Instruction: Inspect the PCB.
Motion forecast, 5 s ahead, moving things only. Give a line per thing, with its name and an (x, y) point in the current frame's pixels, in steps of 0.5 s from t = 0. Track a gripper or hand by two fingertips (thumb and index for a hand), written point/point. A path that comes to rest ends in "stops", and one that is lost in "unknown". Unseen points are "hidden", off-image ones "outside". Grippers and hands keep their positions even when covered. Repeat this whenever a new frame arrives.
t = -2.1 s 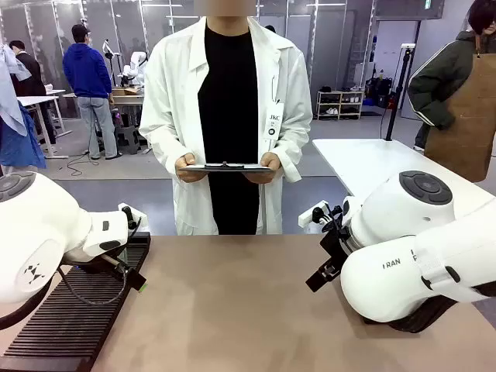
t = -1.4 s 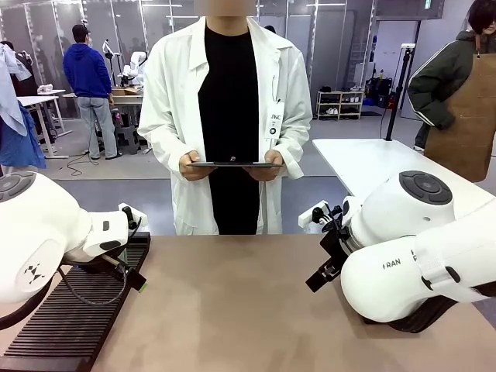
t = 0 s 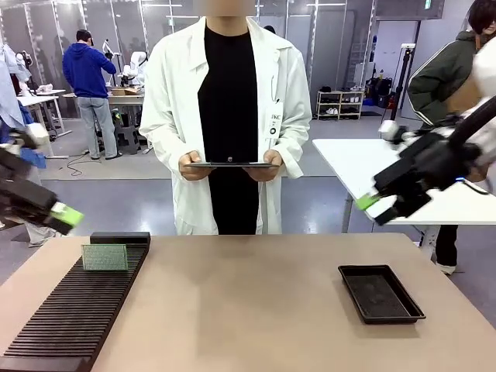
robot's left gripper: (77, 222)/(70, 230) outside outside outside outside (1, 247)/outside (54, 260)/(42, 245) (55, 259)/(42, 244) (50, 252)/(51, 230) (47, 244)/(70, 226) (66, 246)/(83, 230)
robot's right gripper: (379, 224)/(362, 207) (476, 224)/(466, 192) outside stops

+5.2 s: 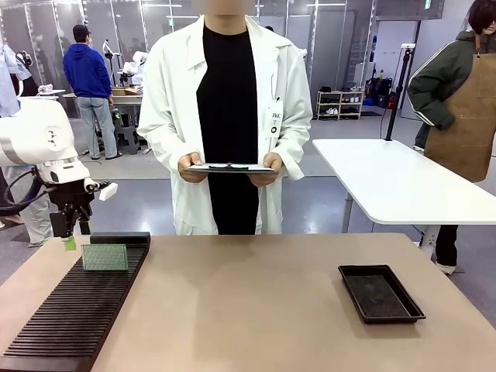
green circuit board: (105, 257) (105, 257) (105, 257) (104, 258) (104, 258) (104, 255) (98, 226) (101, 209) (101, 208) (112, 197) (138, 182)
robot's left gripper: (72, 249)/(88, 234) (75, 255)/(90, 241) (80, 261)/(89, 252) (82, 262)/(84, 260) (83, 260)/(83, 259) (83, 257)/(84, 257) (75, 228)/(75, 228) (82, 225)/(82, 225) (86, 223)/(86, 223) (97, 212)/(97, 213) (132, 182)/(132, 183)

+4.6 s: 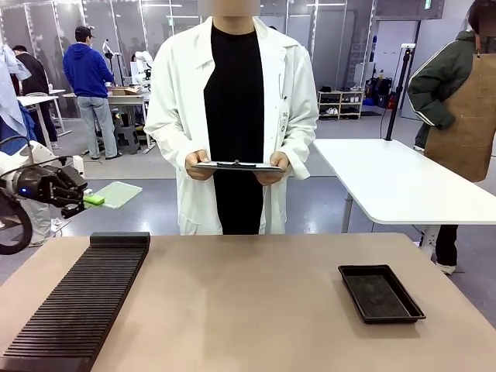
green circuit board: (114, 195) (144, 179) (152, 180) (151, 180) (150, 180) (150, 180) (150, 180) (150, 180) (150, 180) (158, 179) (173, 177)
clipboard with paper: (237, 166) (236, 165) (229, 169) (230, 167) (244, 167) (258, 169) (264, 171) (264, 170) (260, 174) (253, 180) (242, 182)
red pen: (237, 162) (236, 161) (228, 167) (229, 165) (242, 164) (256, 167) (264, 169) (267, 168) (265, 173) (254, 181) (242, 183)
hand on the left: (205, 160)/(215, 171) (202, 159)/(212, 170) (198, 162)/(204, 177) (198, 161)/(205, 175) (181, 167)/(181, 180) (149, 170)/(151, 185) (139, 173)/(143, 189) (138, 174)/(141, 190) (139, 174)/(141, 189) (152, 173)/(147, 185) (169, 169)/(162, 183)
hand on the right: (273, 161)/(255, 173) (271, 160)/(253, 172) (259, 160)/(257, 174) (256, 159)/(252, 174) (263, 159)/(257, 175) (274, 160)/(269, 175) (280, 159)/(276, 173) (277, 158)/(274, 171) (273, 160)/(272, 173) (269, 166)/(269, 179) (264, 168)/(265, 180)
robot's left gripper: (102, 206)/(102, 207) (141, 181)/(141, 183) (151, 182)/(151, 183) (150, 182)/(150, 183) (150, 182)/(150, 183) (150, 182)/(150, 183) (150, 182)/(150, 183) (150, 182)/(150, 183) (150, 179)/(151, 186) (146, 171)/(149, 195) (145, 170)/(149, 201)

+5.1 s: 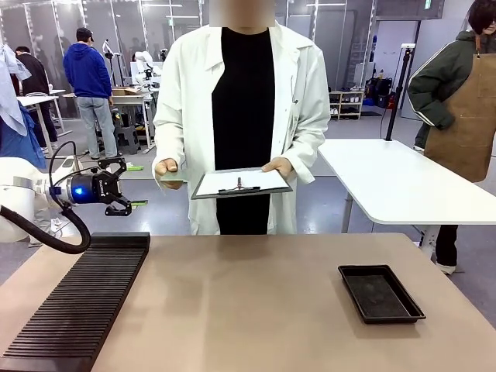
green circuit board: (176, 176) (208, 150) (235, 132) (251, 130) (253, 128) (257, 127) (259, 130) (261, 133) (271, 129) (286, 133) (292, 156)
clipboard with paper: (240, 182) (241, 182) (241, 177) (243, 175) (244, 175) (249, 176) (252, 176) (254, 176) (270, 178) (278, 182) (267, 186)
red pen: (239, 183) (240, 182) (240, 177) (241, 174) (242, 174) (248, 174) (251, 175) (253, 175) (270, 177) (277, 181) (265, 185)
hand on the left: (172, 168)/(166, 182) (199, 142)/(203, 152) (215, 125)/(220, 133) (232, 127)/(237, 134) (236, 130)/(239, 134) (239, 124)/(246, 131) (242, 124)/(249, 132) (245, 126)/(251, 134) (253, 127)/(254, 135) (265, 134)/(269, 142) (276, 152)/(276, 160)
hand on the right: (263, 168)/(264, 181) (263, 168)/(264, 181) (262, 166)/(264, 177) (264, 164)/(265, 179) (266, 165)/(267, 184) (270, 166)/(272, 185) (273, 166)/(275, 184) (275, 166)/(278, 181) (287, 166)/(291, 180) (292, 169)/(296, 181) (282, 169)/(286, 182)
robot's left gripper: (145, 171)/(149, 201) (144, 170)/(147, 203) (143, 170)/(147, 203) (143, 170)/(147, 203) (104, 165)/(111, 201) (17, 175)/(35, 216) outside stops

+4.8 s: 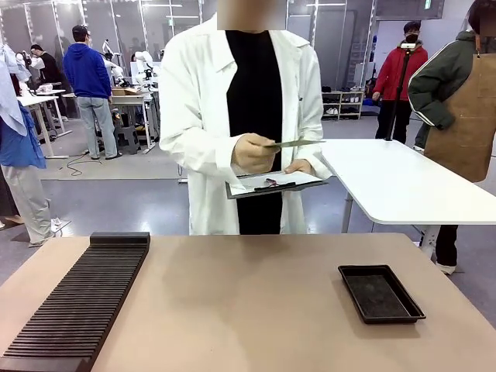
green circuit board: (295, 144) (289, 173) (291, 176) (293, 180) (295, 183) (300, 185) (303, 187) (303, 189) (303, 191) stops
clipboard with paper: (273, 183) (258, 191) (263, 189) (265, 192) (268, 195) (274, 196) (278, 196) (281, 196) stops
red pen: (271, 182) (257, 189) (262, 188) (265, 191) (268, 194) (272, 195) (277, 195) (280, 195) stops
hand on the left: (274, 143)/(279, 150) (278, 165)/(271, 176) (281, 167)/(274, 178) (280, 172)/(275, 184) (281, 176)/(278, 189) (287, 178)/(282, 191) (290, 180)/(286, 193) (292, 182)/(287, 194) (292, 183)/(287, 196) (290, 183)/(285, 196) (288, 184)/(285, 196)
hand on the right: (286, 170)/(291, 183) (277, 166)/(278, 181) (278, 167)/(281, 181) (281, 172)/(285, 185) (284, 176)/(289, 188) (289, 177)/(295, 189) (293, 178)/(299, 190) (295, 179)/(302, 191) stops
robot's right gripper: outside outside outside (460, 241)/(452, 199) (392, 226)/(384, 181) (350, 219)/(344, 172) (320, 222)/(317, 173) (304, 220)/(305, 172) (297, 211)/(299, 177) (294, 199)/(295, 185) (293, 193)/(293, 191)

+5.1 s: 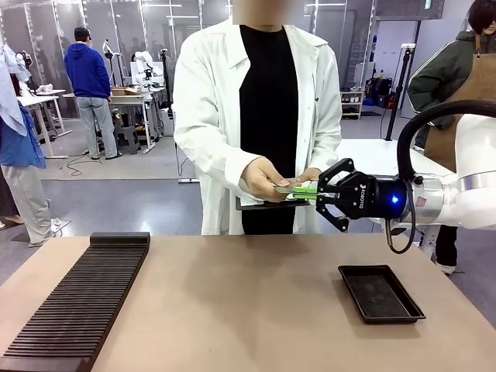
green circuit board: (299, 191) (299, 191) (299, 191) (298, 191) (298, 191) (298, 191) (298, 191) (332, 204) (365, 228) (384, 258) (384, 270)
clipboard with paper: (282, 197) (282, 197) (281, 197) (279, 196) (275, 197) (275, 197) (277, 197) (261, 192) (249, 187) (243, 184) (233, 185)
red pen: (281, 196) (281, 196) (280, 196) (278, 196) (273, 197) (273, 198) (274, 198) (257, 189) (238, 171) (229, 155) (230, 160)
hand on the left: (288, 184)/(284, 196) (288, 184)/(284, 197) (287, 184)/(284, 197) (287, 184)/(283, 197) (268, 174)/(278, 211) (254, 174)/(267, 208) (243, 177)/(256, 200) (248, 182)/(248, 192) (237, 169)/(236, 175) (227, 151)/(232, 161) (234, 160)/(234, 170)
hand on the right: (296, 180)/(303, 191) (296, 180)/(303, 191) (294, 180)/(301, 191) (292, 180)/(299, 191) (286, 181)/(293, 193) (285, 181)/(293, 193) (286, 181)/(294, 193) (281, 177)/(283, 190) (278, 175)/(274, 186) (273, 173)/(270, 185) (263, 172)/(267, 190)
robot's right gripper: (293, 193)/(293, 192) (293, 193)/(293, 192) (293, 193)/(293, 192) (293, 193)/(293, 192) (293, 193)/(293, 192) (293, 193)/(293, 192) (293, 193)/(293, 192) (325, 205)/(324, 204) (374, 245)/(373, 244) (389, 275)/(389, 274) (387, 287)/(386, 286)

